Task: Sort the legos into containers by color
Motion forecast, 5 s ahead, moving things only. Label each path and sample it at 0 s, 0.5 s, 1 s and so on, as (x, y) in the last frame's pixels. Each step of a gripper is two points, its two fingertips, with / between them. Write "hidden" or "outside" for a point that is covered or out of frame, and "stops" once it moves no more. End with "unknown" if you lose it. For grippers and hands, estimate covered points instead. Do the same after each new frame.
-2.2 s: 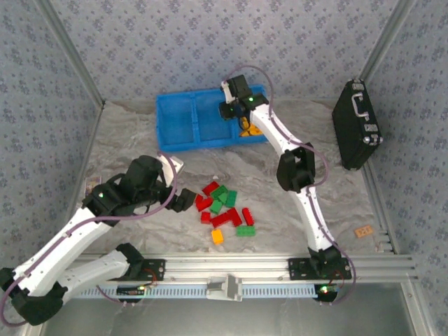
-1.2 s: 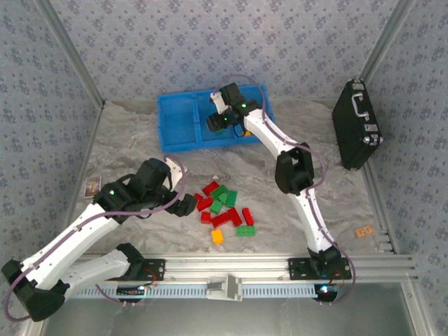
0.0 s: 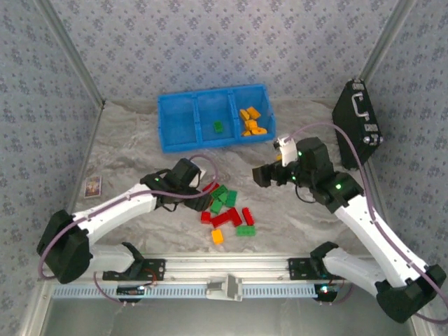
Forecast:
robot's left gripper: (186, 191)/(205, 200) (184, 189)/(201, 196) (190, 188)/(204, 193) (193, 191)/(207, 197) (201, 194)/(213, 201) (203, 196)/(212, 203) (202, 196)/(209, 202) (204, 196)/(212, 202) stops
robot's right gripper: (254, 169)/(276, 159) (251, 182)/(271, 172) (251, 183)/(270, 174) (251, 183)/(270, 174) (251, 183)/(270, 174) (250, 183)/(270, 174) (249, 184)/(269, 175) (249, 185)/(269, 176) stops

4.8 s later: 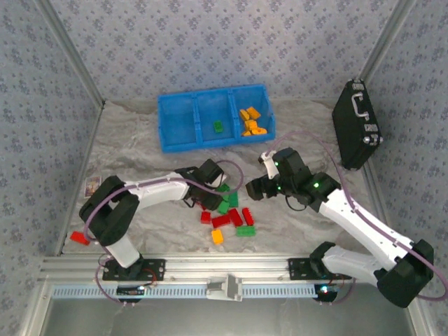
long red brick: (207, 204) (207, 204) (206, 204) (200, 183) (186, 141) (183, 134) stops
robot's left gripper: (205, 196)/(215, 203) (207, 199)/(214, 204) (208, 200)/(212, 203) (205, 167)/(210, 170) (180, 123)/(185, 124) (181, 127)/(187, 128) (180, 130)/(190, 132) (171, 118)/(183, 122) (156, 128)/(172, 133) (152, 134)/(168, 140) (168, 148)/(182, 154)
robot's right gripper: (249, 187)/(269, 177) (249, 188)/(269, 179) (250, 188)/(269, 179) (252, 186)/(271, 177) (254, 181)/(273, 173) (247, 201)/(264, 190) (243, 207)/(261, 197) (241, 211)/(257, 202) (241, 218)/(253, 212) (243, 216)/(251, 212) (244, 209)/(248, 206)

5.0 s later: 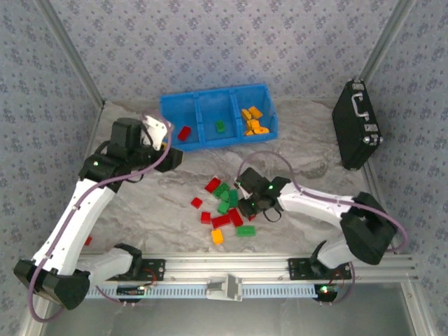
long red brick: (249, 213) (240, 167) (226, 139) (219, 138) (213, 138) (209, 137) (206, 129) (199, 115) (194, 113) (188, 113) (193, 134)
robot's left gripper: (167, 147)/(181, 153) (202, 157)/(208, 164) (221, 153)/(224, 161) (213, 147)/(220, 159) (213, 141)/(219, 153) (218, 147)/(219, 152) (214, 141)/(217, 145) (202, 121)/(207, 123) (189, 121)/(195, 121) (186, 125)/(191, 125) (182, 133)/(193, 132)
robot's right gripper: (244, 209)/(248, 207) (239, 165)/(243, 163) (227, 137)/(230, 135) (222, 125)/(225, 123) (212, 136)/(214, 133) (210, 137)/(212, 133) (209, 140)/(215, 131) (227, 145)/(242, 132) (242, 189)/(260, 183) (243, 225)/(261, 216) (241, 233)/(259, 221)

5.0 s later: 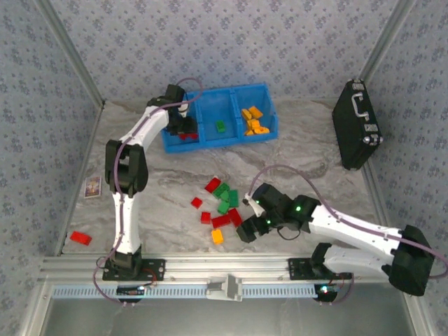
long green brick: hidden (245, 231) (245, 231) hidden hidden (239, 184) (226, 165) (209, 142) (202, 141) (200, 143) (202, 140)
robot's left gripper: (182, 133)/(193, 132) (181, 132)/(193, 131) (175, 118)/(188, 117) (171, 120)/(185, 119) (171, 124)/(185, 123) (194, 142)/(200, 145) (210, 138)/(212, 144) (209, 134)/(211, 142) (207, 134)/(210, 147) (208, 137)/(209, 148) (208, 140)/(209, 145)
robot's right gripper: (241, 233)/(258, 221) (235, 233)/(252, 217) (238, 236)/(253, 219) (242, 240)/(253, 227) (245, 236)/(251, 229) (239, 201)/(244, 195) (216, 166)/(221, 161) (206, 154)/(209, 149) (198, 156)/(200, 150) (197, 158)/(198, 152) (198, 156)/(200, 149)

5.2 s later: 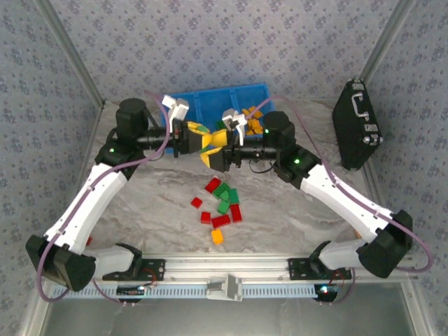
long green brick: (203, 139) (212, 127) (219, 119) (222, 125) (225, 130) stops
yellow brick: (217, 237) (217, 237) (217, 237) (217, 237) (217, 237) (217, 237) (217, 237) (218, 238) (219, 218) (221, 198) (221, 172)
robot's left gripper: (209, 133)/(211, 137) (210, 94)/(216, 95) (218, 117)/(224, 118) (217, 125)/(223, 126) (216, 125)/(226, 126) (213, 114)/(225, 115) (187, 73)/(205, 77) (157, 110)/(177, 113) (145, 132)/(167, 137) (150, 136)/(170, 142) (172, 141)/(182, 157)
robot's right gripper: (201, 156)/(207, 142) (226, 182)/(238, 171) (223, 204)/(237, 192) (218, 215)/(232, 201) (218, 215)/(231, 201) (217, 231)/(229, 218) (207, 241)/(222, 227) (212, 242)/(228, 230) (214, 240)/(224, 233) (216, 234)/(224, 229) (225, 172)/(232, 168)

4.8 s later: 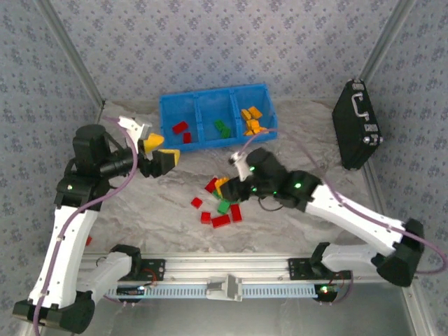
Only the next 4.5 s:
yellow brick: (222, 186) (219, 151) (236, 110) (247, 106) (247, 119) (245, 124) stops
robot's left gripper: (164, 140)/(179, 152) (181, 138)/(187, 152) (186, 136)/(192, 148) (181, 143)/(192, 153) (175, 163)/(192, 172) (170, 172)/(189, 183) (182, 191)/(198, 203) (189, 195)/(203, 205) (194, 201)/(201, 206) (195, 187)/(201, 191)
robot's right gripper: (220, 191)/(227, 186) (220, 154)/(226, 150) (234, 106)/(241, 104) (246, 104)/(254, 104) (243, 111)/(252, 110) (246, 120)/(256, 119) (246, 124)/(260, 121) (235, 159)/(251, 152) (242, 170)/(258, 163) (240, 204)/(259, 195)

